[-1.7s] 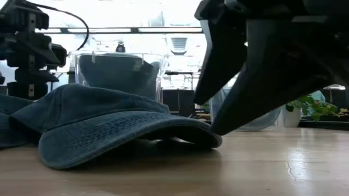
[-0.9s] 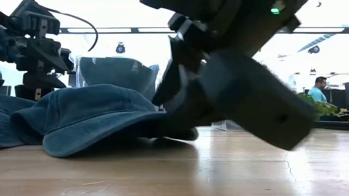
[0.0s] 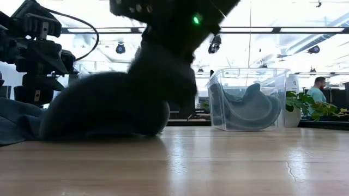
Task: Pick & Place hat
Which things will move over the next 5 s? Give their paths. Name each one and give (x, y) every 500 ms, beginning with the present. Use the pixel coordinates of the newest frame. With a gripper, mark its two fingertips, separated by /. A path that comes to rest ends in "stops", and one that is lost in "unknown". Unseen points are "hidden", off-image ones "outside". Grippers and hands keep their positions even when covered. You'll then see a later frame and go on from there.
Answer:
blue denim cap: (104, 105) (100, 59) (92, 20) (79, 11) (105, 26) (133, 40) (157, 51) (142, 30) (126, 16) (114, 23) (110, 22)
robot's left gripper: (61, 91)/(64, 76) (65, 87)/(67, 72) (69, 71)/(69, 54) (89, 29)/(87, 12) (78, 53)/(80, 38) (75, 69)/(78, 56) (91, 20)/(90, 3) (73, 45)/(74, 28) (96, 26)/(96, 9) (111, 28)/(111, 11) (127, 38)/(129, 23)
robot's right gripper: (132, 97)/(132, 96) (168, 31)/(168, 32) outside outside outside outside outside outside outside outside outside

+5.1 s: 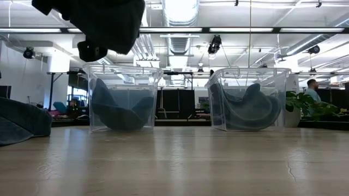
blue denim cap: (109, 22) (107, 27) (112, 30) (126, 35) (133, 42) (128, 46) (140, 51) (141, 64) (138, 55) (135, 40) (129, 41)
clear plastic bin: (123, 97) (123, 97) (123, 97) (123, 97) (123, 97) (123, 97) (123, 97) (124, 97) (127, 86) (131, 72) (128, 69)
robot's left gripper: (129, 36)/(131, 21) (118, 37)/(120, 23) (110, 28)/(111, 15) (112, 21)/(116, 12) (99, 31)/(102, 25) (91, 39)/(94, 34) (93, 44)/(97, 38) (85, 59)/(92, 53) (82, 79)/(90, 73) (98, 79)/(104, 70) (109, 72)/(115, 63)
robot's right gripper: outside outside outside outside (160, 16)/(160, 16) (152, 26)/(152, 26) (165, 32)/(165, 32) (167, 44)/(167, 44) (166, 38)/(166, 39) (183, 6)/(183, 6) outside

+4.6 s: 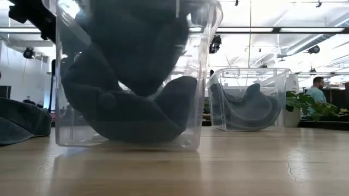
blue denim cap: (134, 37) (128, 42) (121, 46) (119, 53) (118, 62) (115, 65) (113, 64) (112, 64) (111, 61) (107, 54) (112, 71)
clear plastic bin: (132, 70) (127, 69) (122, 68) (121, 69) (122, 71) (120, 72) (118, 72) (118, 72) (118, 72) (117, 72) (115, 74)
blue denim cap: (127, 106) (123, 108) (119, 111) (117, 112) (117, 112) (115, 113) (113, 113) (113, 113) (113, 113) (113, 113) (110, 114)
robot's left gripper: (104, 73)/(109, 64) (110, 74)/(115, 66) (118, 68)/(122, 58) (118, 65)/(122, 54) (120, 61)/(123, 50) (119, 60)/(122, 49) (120, 59)/(123, 48) (120, 57)/(123, 46) (120, 56)/(123, 45) (120, 56)/(123, 44) (119, 50)/(121, 38)
robot's right gripper: outside outside (188, 11)/(188, 11) (174, 37)/(174, 37) (169, 43)/(169, 43) (163, 42)/(163, 43) (163, 42)/(163, 42) (163, 42)/(163, 42) (163, 42)/(163, 42) (155, 40)/(155, 41) (161, 47)/(161, 48)

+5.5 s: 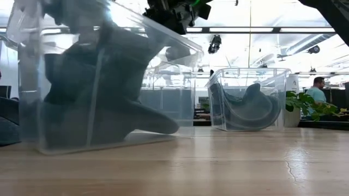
blue denim cap: (105, 71) (106, 73) (106, 75) (107, 76) (104, 77) (101, 80) (108, 81) (111, 82) (111, 86) stops
clear plastic bin: (104, 75) (103, 75) (102, 75) (101, 75) (98, 75) (95, 75) (104, 72) (108, 73) (109, 78) stops
blue denim cap: (101, 116) (100, 116) (100, 116) (99, 117) (95, 116) (91, 115) (100, 111) (103, 111) (101, 115) stops
robot's left gripper: (121, 37)/(121, 23) (129, 45)/(130, 32) (132, 47)/(133, 34) (138, 53)/(140, 40) (118, 58)/(119, 48) (114, 44)/(115, 33) (120, 64)/(122, 58) (123, 46)/(125, 40) (121, 57)/(122, 51) (130, 54)/(133, 49) (117, 32)/(118, 28)
robot's right gripper: (149, 44)/(149, 44) (144, 40)/(144, 40) (151, 42)/(153, 45) (163, 41)/(168, 49) (137, 40)/(141, 47) (144, 62)/(146, 65) (148, 62)/(150, 64) (153, 47)/(155, 49) (164, 49)/(166, 51) (163, 49)/(165, 51) (149, 44)/(151, 46)

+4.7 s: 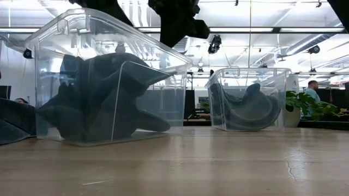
blue denim cap: (110, 85) (113, 85) (117, 84) (121, 83) (122, 83) (120, 84) (124, 86) (131, 87) stops
blue denim cap: (15, 121) (15, 121) (15, 121) (15, 121) (15, 121) (15, 121) (15, 121) (15, 121) (15, 121) (22, 122) (54, 125)
clear plastic bin: (109, 78) (112, 77) (115, 76) (118, 76) (120, 76) (119, 78) (124, 83) (131, 88) stops
blue denim cap: (101, 115) (104, 115) (107, 115) (111, 116) (113, 116) (114, 116) (121, 115) (130, 113) stops
robot's left gripper: (130, 32)/(132, 25) (103, 49)/(104, 47) (93, 74)/(93, 71) (104, 62)/(104, 55) (92, 61)/(91, 54) (94, 69)/(93, 60) (100, 73)/(100, 68) (98, 40)/(98, 32) (44, 34)/(37, 20) outside outside
robot's right gripper: (162, 49)/(164, 51) (131, 42)/(133, 44) (137, 73)/(140, 75) (157, 50)/(159, 52) (187, 46)/(189, 47) (193, 63)/(196, 64) (189, 76)/(191, 76) (201, 31)/(203, 31) (228, 6)/(229, 8) (242, 19)/(243, 22) (256, 19)/(258, 23)

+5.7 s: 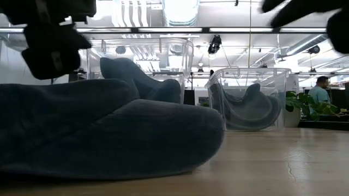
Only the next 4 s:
blue denim cap: (98, 130) (98, 130) (98, 130) (99, 130) (116, 133) (106, 105) (135, 74) (170, 36) (180, 37)
clear plastic bin: (136, 89) (136, 89) (136, 89) (141, 89) (144, 89) (144, 89) (143, 89) (140, 91) (137, 93)
blue denim cap: (135, 113) (135, 113) (135, 113) (140, 113) (142, 113) (142, 113) (142, 113) (139, 113) (137, 114)
robot's left gripper: (94, 22)/outside (23, 78)/(2, 49) (31, 103)/(13, 74) (52, 128)/(42, 106) (97, 125)/(94, 103) (148, 88)/(152, 63) (138, 44)/(138, 12) outside outside
robot's right gripper: (273, 15)/(278, 24) (240, 78)/(253, 95) (206, 87)/(226, 115) (205, 91)/(224, 119) (210, 91)/(228, 122) (193, 63)/(202, 84) (193, 20)/(194, 22) outside outside

